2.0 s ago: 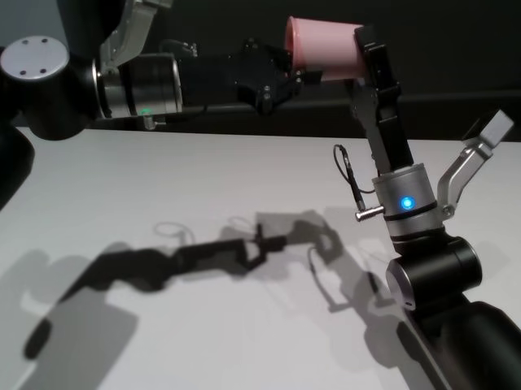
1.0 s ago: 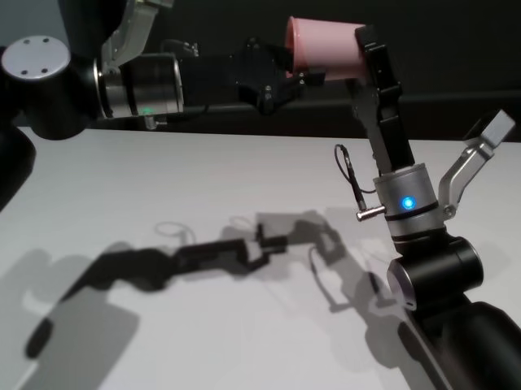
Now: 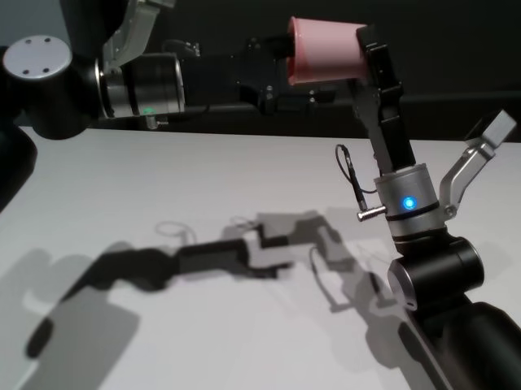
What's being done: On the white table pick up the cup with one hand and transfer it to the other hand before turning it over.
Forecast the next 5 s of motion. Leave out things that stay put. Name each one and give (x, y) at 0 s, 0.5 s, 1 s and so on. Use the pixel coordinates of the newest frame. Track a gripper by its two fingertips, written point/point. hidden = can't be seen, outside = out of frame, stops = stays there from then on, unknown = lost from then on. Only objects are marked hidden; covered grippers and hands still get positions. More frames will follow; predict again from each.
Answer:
robot's left gripper: (322, 43)/(336, 83) (305, 41)/(322, 91) (267, 44)/(287, 94) (217, 46)/(245, 94) (183, 53)/(221, 95) (164, 83)/(207, 113) (155, 124)/(198, 150) (150, 153)/(192, 178) (148, 158)/(190, 183) stops

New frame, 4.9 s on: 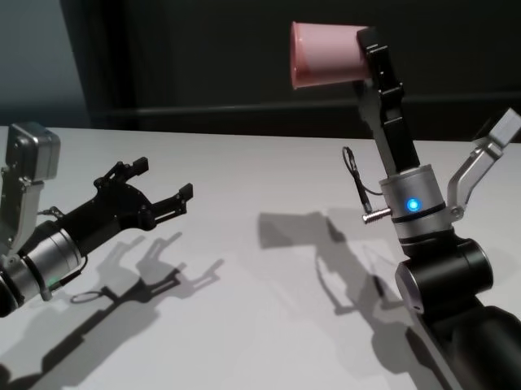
pink plastic cup: (329, 54) (324, 69) (319, 87) (311, 109) (299, 133) (284, 174) (281, 204) (282, 219) (285, 224) (288, 230) (290, 232)
robot's right gripper: (357, 30)/(347, 48) (351, 40)/(348, 57) (342, 56)/(346, 71) (326, 77)/(338, 90) (301, 105)/(322, 112) (277, 147)/(305, 145) (270, 181)/(300, 174) (270, 197)/(300, 187) (270, 205)/(300, 195) (269, 207)/(301, 196) (266, 208)/(305, 195)

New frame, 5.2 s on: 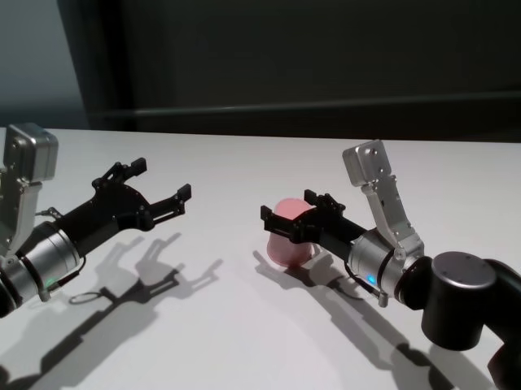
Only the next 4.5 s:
robot's right gripper: (265, 209)/(306, 194) (267, 204)/(308, 190) (287, 185)/(330, 174) (323, 178)/(366, 172) (350, 178)/(393, 174) (365, 177)/(409, 175) (371, 177)/(415, 176) stops

